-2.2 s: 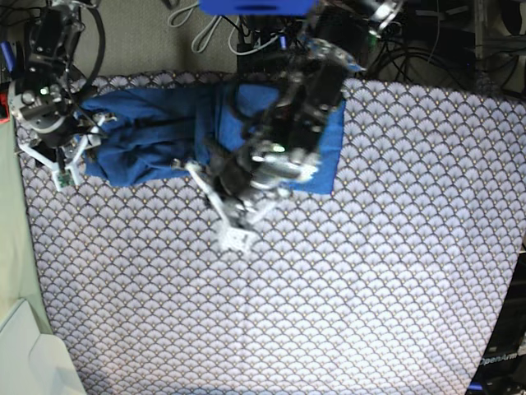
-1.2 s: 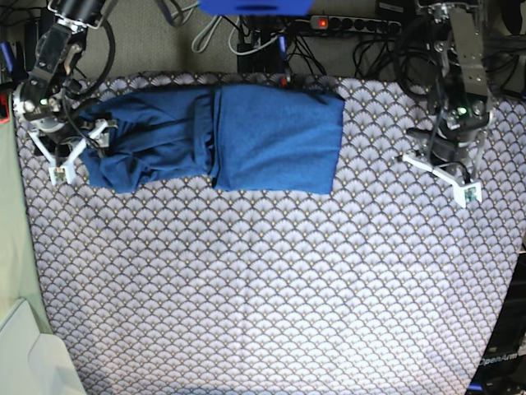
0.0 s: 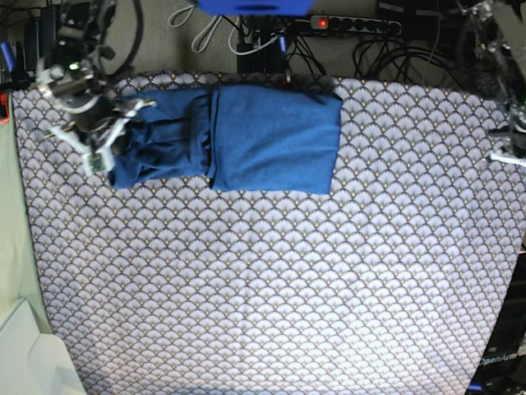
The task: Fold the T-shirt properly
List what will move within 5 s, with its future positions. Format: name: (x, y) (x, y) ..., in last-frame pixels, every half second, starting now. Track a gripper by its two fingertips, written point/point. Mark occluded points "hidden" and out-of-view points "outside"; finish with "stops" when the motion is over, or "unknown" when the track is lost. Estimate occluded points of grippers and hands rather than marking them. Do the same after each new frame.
blue T-shirt: (231, 137) (248, 139) (254, 142) (262, 141) (271, 141) (275, 141) stops
robot's left gripper: (519, 162)/(519, 162) outside outside outside outside outside outside outside outside outside outside
robot's right gripper: (122, 150)/(119, 151) (180, 138)/(177, 139) (221, 167)/(217, 168) (286, 147)/(283, 148) (321, 148)/(318, 150) (323, 143)/(320, 145) (338, 137)/(335, 139) (378, 131)/(355, 150) (287, 154)/(265, 167) (275, 142)/(273, 142) (331, 88)/(330, 89)

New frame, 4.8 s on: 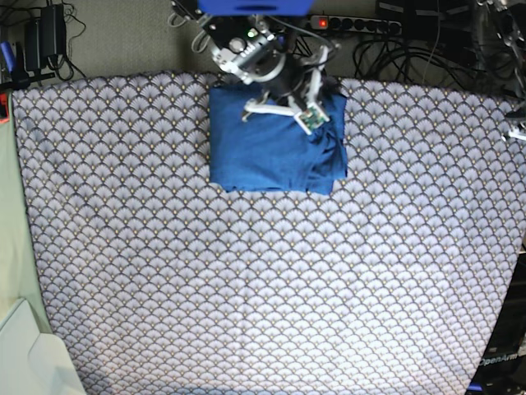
robot's left gripper: outside outside outside (515, 122)/(515, 122) (476, 138)/(476, 138) (393, 155)/(378, 158) (348, 162)/(330, 164) (358, 151)/(322, 156) (331, 147)/(294, 151) (330, 146)/(296, 150) (317, 155)/(309, 156)
robot's right gripper: (321, 104)/(320, 105) (340, 100)/(339, 102) (345, 134)/(344, 135) (321, 171)/(320, 172) (345, 190)/(344, 192) (240, 220)/(238, 221) (195, 209)/(194, 209) (196, 205)/(194, 206) (196, 206)/(194, 206) (191, 205)/(189, 206) (166, 211)/(165, 211)

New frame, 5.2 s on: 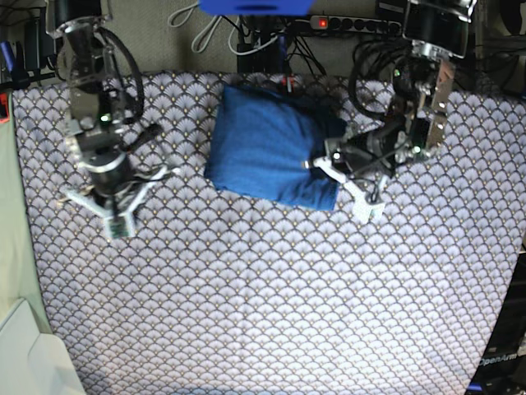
blue T-shirt: (275, 148) (252, 161) (231, 162) (225, 163) (227, 169) (227, 174) (227, 179) (229, 186) stops
robot's left gripper: (316, 172)/(312, 172) (269, 192)/(265, 190) (223, 188)/(220, 184) (209, 197)/(206, 193) (236, 212)/(234, 208) (227, 223)/(225, 219) (226, 221)/(225, 216) (230, 243)/(224, 210) (244, 261)/(232, 228) (266, 275)/(250, 243) (361, 298)/(330, 276)
robot's right gripper: (136, 223)/(134, 223) (67, 209)/(66, 210) (39, 206)/(37, 206) (39, 208)/(37, 208) (40, 206)/(39, 206) (41, 205)/(39, 205) (41, 205)/(39, 205) (45, 203)/(44, 203) (45, 203)/(44, 203) (45, 203)/(44, 203) (51, 196)/(49, 196)

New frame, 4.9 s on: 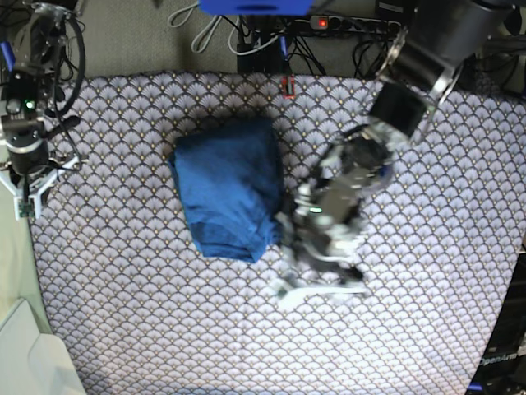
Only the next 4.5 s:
blue T-shirt: (231, 188) (231, 188) (231, 188) (231, 188) (231, 188) (240, 183) stops
robot's left gripper: (323, 289)/(298, 263) (482, 186)/(482, 186) (486, 95)/(486, 94) (483, 95)/(483, 95) (483, 95)/(483, 95) (484, 95)/(484, 95) (480, 88)/(480, 88) (397, 39)/(397, 39) (348, 26)/(348, 26) (346, 28)/(346, 28)
robot's right gripper: (46, 202)/(44, 202) (114, 168)/(112, 168) (179, 141)/(177, 141) (195, 127)/(194, 128) (158, 160)/(157, 161) (207, 144)/(206, 145) (176, 140)/(174, 141) (106, 81)/(104, 81) (154, 28)/(153, 28) (136, 16)/(135, 16)

